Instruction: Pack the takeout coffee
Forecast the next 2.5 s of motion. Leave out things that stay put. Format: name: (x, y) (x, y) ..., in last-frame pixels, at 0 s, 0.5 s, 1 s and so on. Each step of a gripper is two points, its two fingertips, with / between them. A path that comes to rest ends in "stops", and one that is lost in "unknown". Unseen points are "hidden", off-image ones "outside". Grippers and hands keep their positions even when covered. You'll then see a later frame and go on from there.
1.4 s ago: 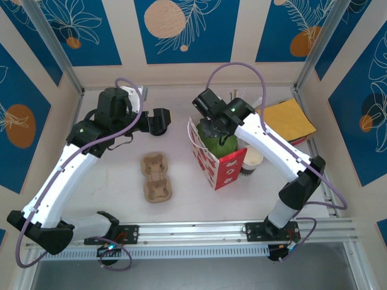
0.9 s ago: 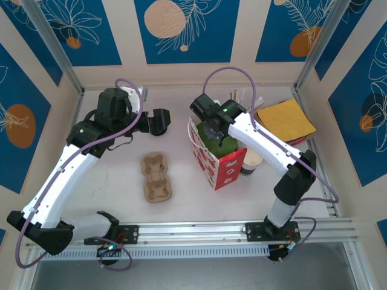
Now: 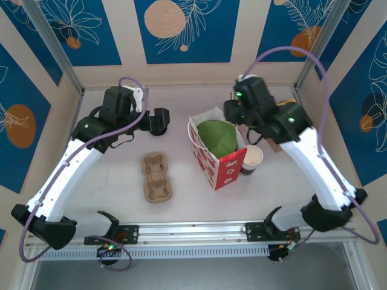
robot's left gripper: (143, 115)/(166, 115) (125, 112)/(150, 112) (104, 135)/(128, 134) (110, 137)/(131, 137) (113, 140)/(134, 141) (117, 136)/(137, 138)
robot's right gripper: (231, 107)/(246, 105) (278, 121)/(304, 130) (270, 145)/(290, 155) (259, 139)/(280, 144) (252, 134)/(273, 137) (248, 135)/(268, 136)

